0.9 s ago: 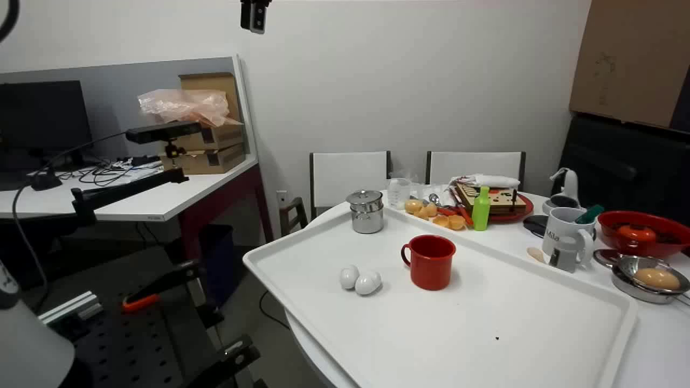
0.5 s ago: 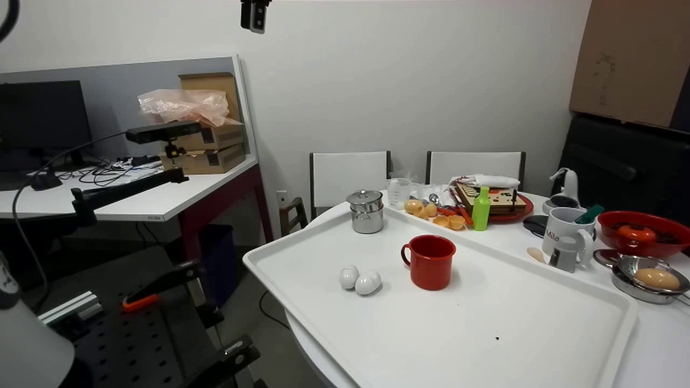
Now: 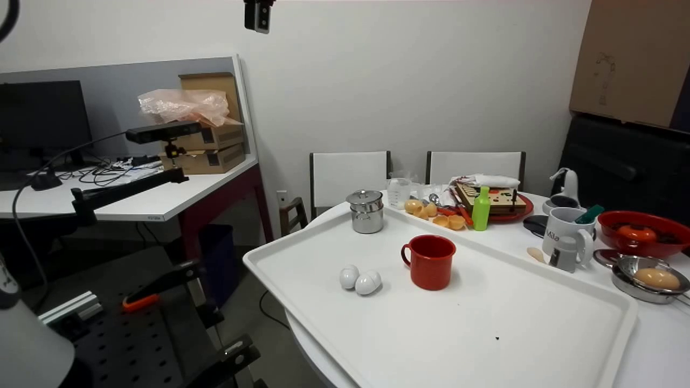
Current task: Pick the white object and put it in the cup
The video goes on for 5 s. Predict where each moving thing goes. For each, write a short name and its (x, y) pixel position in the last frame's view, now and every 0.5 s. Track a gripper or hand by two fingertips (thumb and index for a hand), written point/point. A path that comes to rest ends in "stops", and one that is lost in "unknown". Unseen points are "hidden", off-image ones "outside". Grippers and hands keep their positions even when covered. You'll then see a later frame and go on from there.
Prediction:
gripper: (264, 35)/(253, 32) (340, 64)/(319, 65) (365, 90)/(342, 89) (382, 114)/(358, 112) (392, 189)/(370, 180) (394, 182)/(372, 173) (392, 214)/(373, 203) (375, 259)/(366, 245) (377, 262)/(377, 245) (382, 270)/(385, 251) (370, 291)/(377, 268)

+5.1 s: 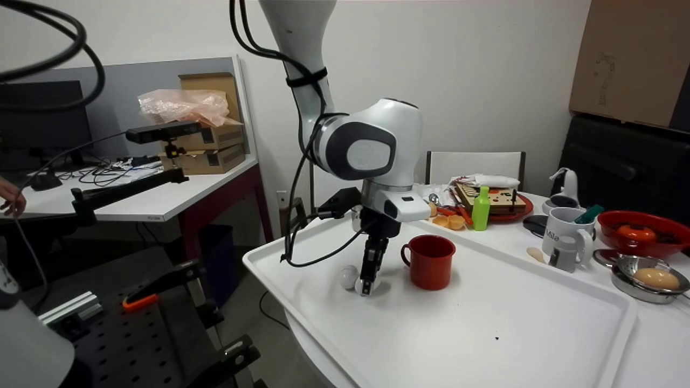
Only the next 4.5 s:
white egg-shaped object: (368, 282) (368, 282) (367, 282) (367, 282) (372, 273) (396, 238) (411, 224) (433, 223) hidden hidden
human hand: (5, 207)/(18, 214) (3, 210)/(15, 216) (4, 210)/(16, 216) (4, 210)/(17, 216) (4, 210)/(17, 216) (3, 210)/(14, 216) (3, 199)/(13, 202) (4, 108)/(16, 87) (4, 138)/(15, 125) (3, 211)/(13, 217)
gripper: (368, 293)/(375, 270) (363, 294)/(372, 271) (365, 295)/(372, 272) (368, 295)/(371, 281) (379, 283)/(381, 272) (404, 244)/(404, 234) (420, 230)/(418, 223) (442, 230)/(439, 223) (462, 234)/(455, 224) (464, 237)/(454, 225)

